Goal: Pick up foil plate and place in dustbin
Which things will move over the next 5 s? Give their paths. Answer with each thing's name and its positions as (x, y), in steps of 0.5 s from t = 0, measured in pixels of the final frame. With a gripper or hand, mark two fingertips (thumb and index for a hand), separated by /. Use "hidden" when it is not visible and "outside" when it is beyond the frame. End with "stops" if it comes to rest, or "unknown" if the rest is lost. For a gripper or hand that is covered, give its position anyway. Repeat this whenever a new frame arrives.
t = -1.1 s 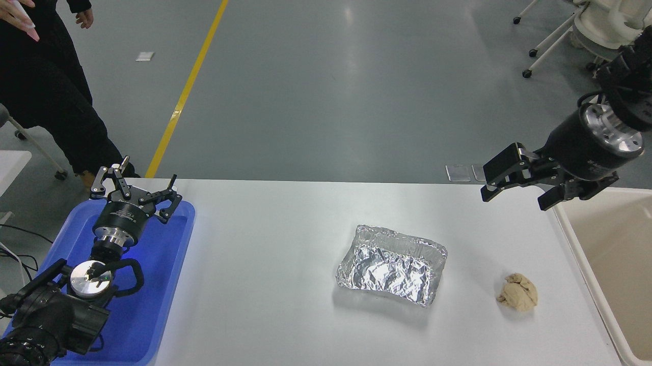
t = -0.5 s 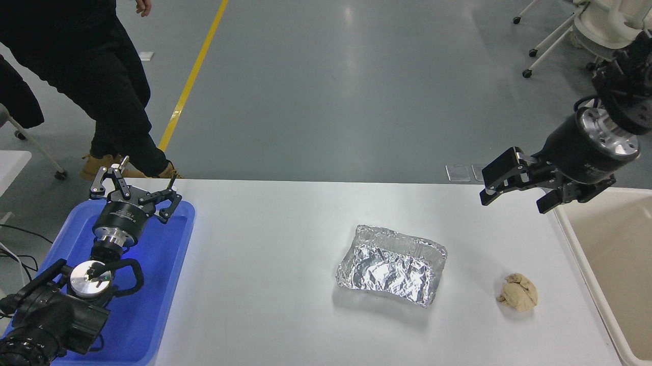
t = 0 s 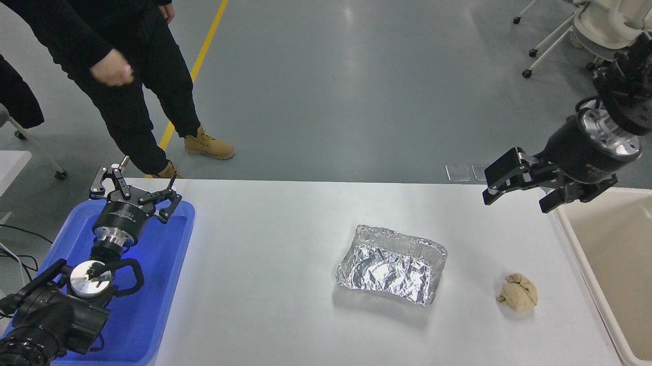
crinkled foil plate: (392, 264) (392, 264) (392, 264) (392, 264) (392, 264) (392, 264) (395, 267) (401, 245) (434, 183) (466, 142) (506, 116)
human hand on the left: (131, 71)/(128, 81) (64, 36)/(63, 54) (48, 65)/(40, 81) outside outside outside outside outside outside (152, 1)/(148, 9) outside
human hand on the right: (164, 18)/(168, 23) (205, 23)/(210, 31) (196, 19)/(201, 27) (194, 10)/(199, 17) (189, 3)/(194, 8) (189, 10)/(194, 15) (199, 10)/(204, 16) (189, 10)/(194, 16) stops
robot's right gripper: (489, 196)/(542, 204) (486, 184)/(537, 193) (490, 185)/(541, 195) (458, 215)/(501, 227) (431, 257)/(467, 273) (430, 265)/(457, 279) (437, 280)/(437, 280) (442, 252)/(442, 252) (480, 187)/(480, 187) (522, 135)/(522, 135) (544, 121)/(544, 121)

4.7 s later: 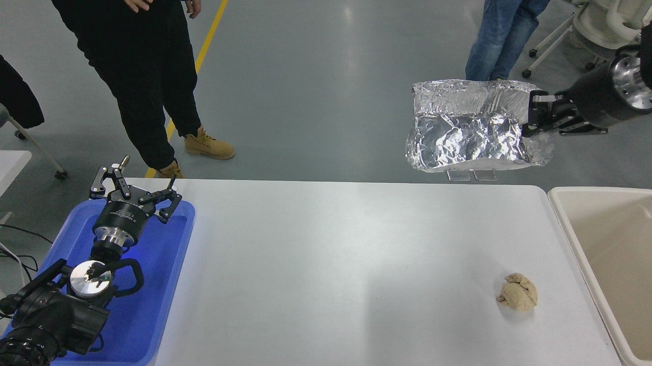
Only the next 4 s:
crinkled foil plate: (479, 126) (524, 109) (602, 143) (635, 205) (640, 257) (640, 295) hidden hidden hidden
human hand on the left: (152, 1)/(148, 9) outside (55, 67)/(50, 75) (99, 64)/(98, 76) outside outside outside outside outside
robot's right gripper: (528, 129)/(528, 129) (580, 113)/(580, 113) outside outside outside outside outside (549, 107)/(591, 126) (503, 140)/(555, 150)

